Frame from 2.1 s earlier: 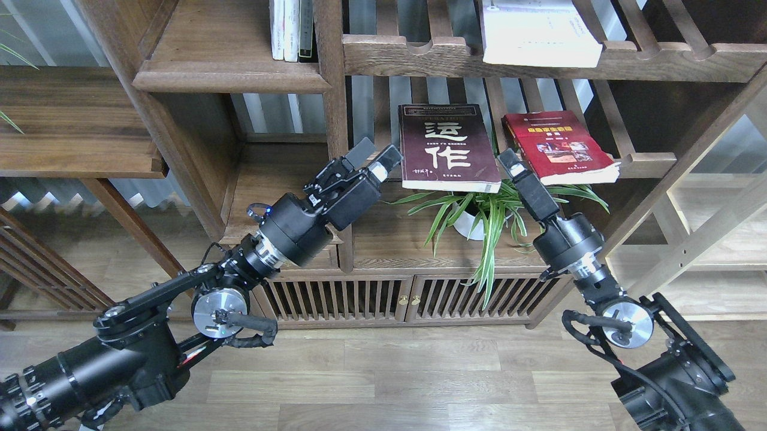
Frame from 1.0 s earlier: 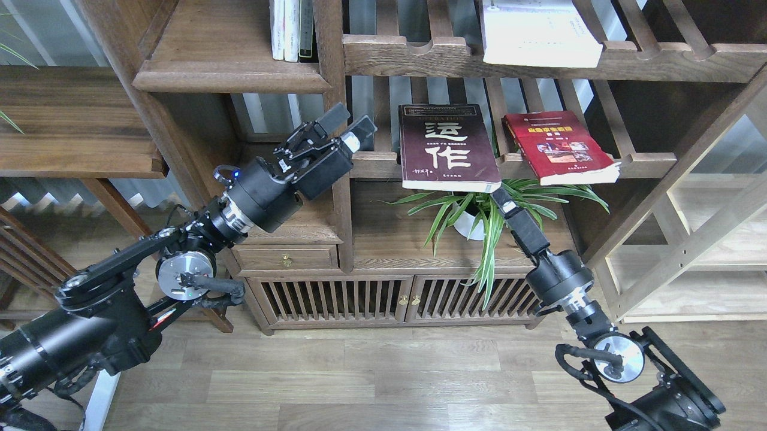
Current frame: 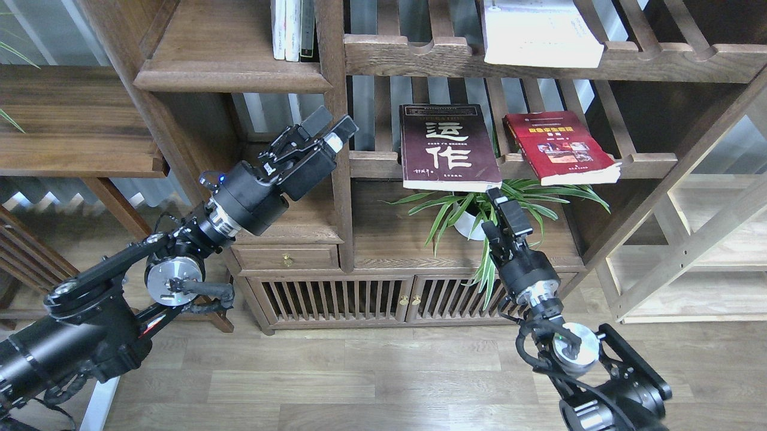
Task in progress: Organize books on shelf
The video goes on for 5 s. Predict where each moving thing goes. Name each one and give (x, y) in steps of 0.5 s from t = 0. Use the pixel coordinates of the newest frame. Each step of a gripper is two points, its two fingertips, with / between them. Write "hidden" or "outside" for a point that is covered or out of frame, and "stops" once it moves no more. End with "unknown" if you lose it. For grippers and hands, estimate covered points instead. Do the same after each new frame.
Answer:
maroon book with white characters: (448, 147) (448, 147) (448, 147) (448, 147) (448, 147) (443, 145) (437, 142) (437, 145) (462, 171) (439, 196) (403, 212)
robot's left gripper: (325, 88)/(366, 144) (302, 100)/(340, 154) (305, 101)/(342, 155) (302, 98)/(340, 151) (298, 96)/(338, 150) (293, 101)/(333, 153) (285, 112)/(325, 162) (295, 122)/(335, 168) (310, 148)/(349, 192) (332, 195)/(367, 239) (333, 223)/(362, 267)
robot's right gripper: (511, 204)/(464, 218) (492, 187)/(447, 200) (498, 173)/(453, 184) (483, 181)/(443, 192) (473, 170)/(447, 178) (464, 165)/(462, 166) (457, 162)/(455, 163) (456, 170)/(453, 171) (480, 203)/(477, 204) (461, 229)/(459, 230) (425, 238)/(423, 239)

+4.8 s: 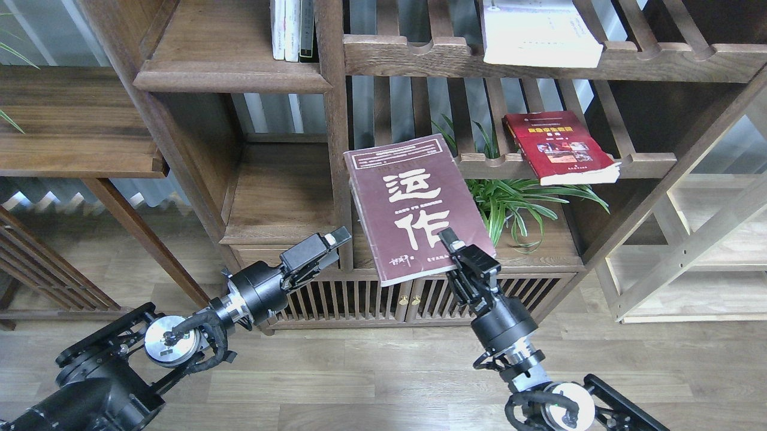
maroon book with white characters: (417, 208) (370, 220) (366, 226) (358, 230) (352, 229) (351, 223) (357, 224) (348, 222) (316, 210) (286, 175) (219, 122)
robot's left gripper: (334, 225)/(363, 270) (330, 222)/(361, 263) (327, 221)/(356, 262) (330, 214)/(354, 248) (339, 216)/(352, 234) (350, 226)/(351, 227) (358, 229)/(358, 229) (346, 221)/(346, 221) (311, 227)/(311, 227) (291, 181)/(291, 181) (240, 131)/(240, 131)
robot's right gripper: (441, 235)/(439, 236) (398, 246)/(396, 247) (392, 250)/(390, 252) (385, 254)/(383, 255) (373, 253)/(371, 255) (372, 250)/(368, 252) (385, 247)/(353, 267) (399, 236)/(359, 258) (480, 214)/(437, 226) (493, 223)/(451, 236) (478, 224)/(437, 241)

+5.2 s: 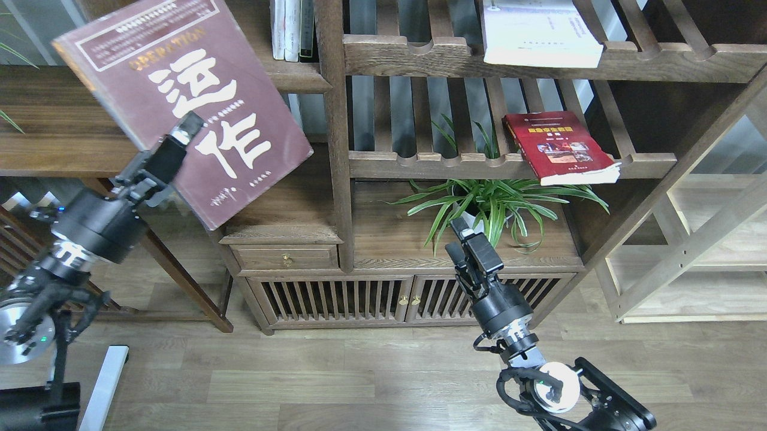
maroon book with white characters: (187, 101) (165, 71) (163, 33) (167, 8) (176, 2) (138, 2) (157, 2) (184, 3) (213, 4) (220, 2) (232, 4)
robot's left gripper: (212, 120)/(212, 120) (134, 74)/(134, 74) outside outside outside outside outside outside outside outside outside
robot's right gripper: (473, 225)/(432, 243) (466, 229)/(424, 249) (459, 232)/(418, 253) (459, 229)/(418, 249) (453, 231)/(412, 251) (450, 233)/(409, 254) (442, 236)/(401, 257) (436, 247)/(396, 269) stops

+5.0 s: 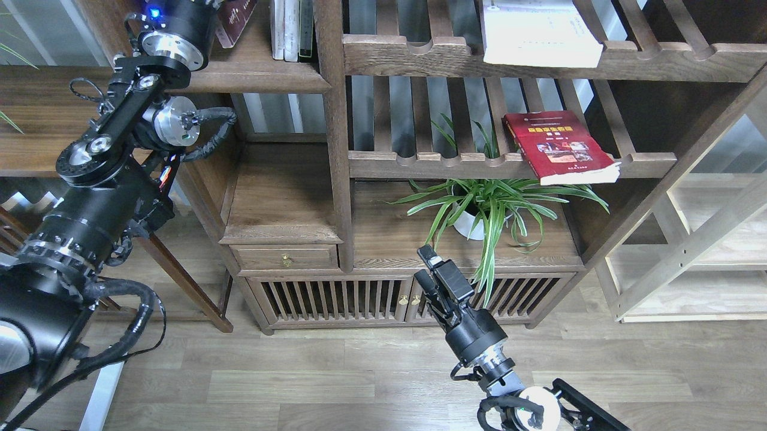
maroon book with white characters: (232, 4) (238, 6) (242, 8) (240, 11) (237, 13) (240, 13) stops
robot's right gripper: (439, 252)/(399, 273) (439, 250)/(399, 272) (442, 249)/(401, 270) (447, 245)/(406, 266) (450, 248)/(409, 267) (452, 258)/(411, 278) (463, 264)/(422, 284) (459, 267)/(419, 288) (459, 268)/(419, 289) (463, 272)/(423, 293) (472, 282)/(432, 303)

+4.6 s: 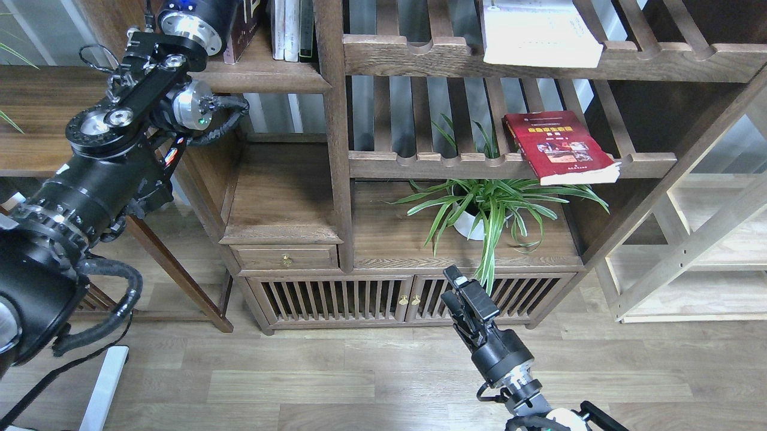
robot's left gripper: outside outside outside outside outside outside outside outside (304, 106)/(360, 166) (288, 138)/(340, 195) (290, 140)/(341, 198)
robot's right gripper: (466, 274)/(426, 295) (473, 285)/(434, 307) (483, 298)/(444, 319) (496, 285)/(456, 305) (524, 245)/(481, 260) (555, 232)/(510, 241) (575, 221)/(528, 228) (572, 198)/(526, 203) (582, 181)/(537, 184) (587, 180)/(544, 182) (583, 165)/(542, 168)

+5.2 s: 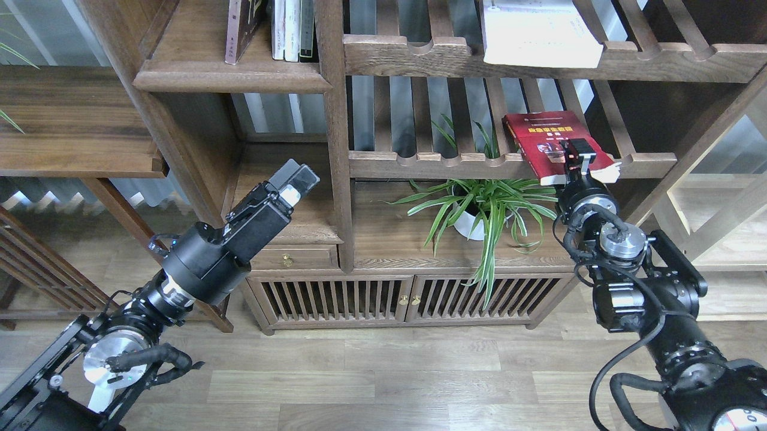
red book with yellow title: (560, 147) (567, 142) (577, 135) (587, 128) (534, 153) (464, 172) (395, 193) (356, 213) (348, 223) (343, 224) (338, 227)
robot's left gripper: (289, 139)/(340, 197) (280, 136)/(331, 195) (281, 142)/(331, 199) (292, 164)/(339, 215) (280, 166)/(328, 208) (308, 198)/(350, 244) (307, 209)/(348, 254) (305, 210)/(345, 256) (312, 205)/(352, 251) (323, 206)/(351, 240) (326, 205)/(353, 238)
robot's right gripper: (573, 170)/(543, 172) (556, 169)/(554, 169) (564, 159)/(561, 158) (580, 155)/(578, 155) (534, 173)/(532, 173) (472, 192)/(470, 193) (399, 218)/(397, 219) (363, 238)/(360, 240) (363, 244)/(360, 246) (361, 245)/(358, 247) (354, 248)/(351, 250)

